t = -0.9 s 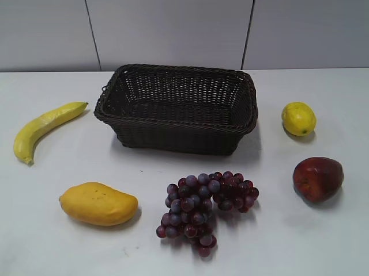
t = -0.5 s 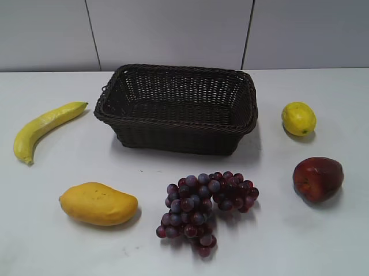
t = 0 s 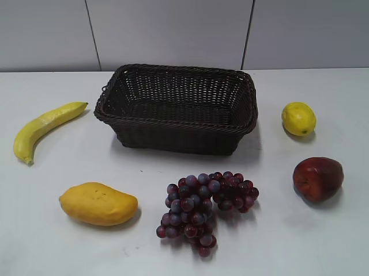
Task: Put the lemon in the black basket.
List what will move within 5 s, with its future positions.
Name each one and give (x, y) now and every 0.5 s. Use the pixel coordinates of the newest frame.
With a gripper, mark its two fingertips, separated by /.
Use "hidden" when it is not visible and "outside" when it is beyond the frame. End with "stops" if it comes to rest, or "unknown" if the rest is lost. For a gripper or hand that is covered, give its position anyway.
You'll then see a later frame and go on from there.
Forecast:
yellow lemon: (299, 119) (299, 119) (299, 119) (299, 119) (299, 119) (299, 119) (301, 119) (303, 99) (243, 40) (183, 43) (186, 105)
robot's right gripper: outside outside outside outside (345, 87)/outside (295, 98)/(325, 94) (286, 126)/(314, 122) (291, 111)/(316, 108) (238, 36)/(263, 35) (165, 52)/(189, 45) (173, 110)/(195, 102)

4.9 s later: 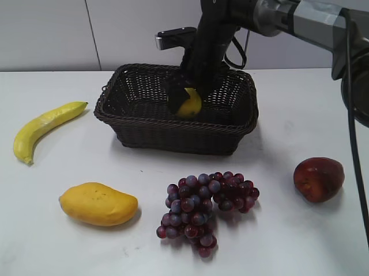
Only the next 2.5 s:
yellow lemon: (186, 103) (186, 113) stops
robot's right gripper: (173, 109)/(194, 101) (179, 90)/(203, 80) (264, 43)/(291, 38) (316, 49)/(348, 44) outside outside

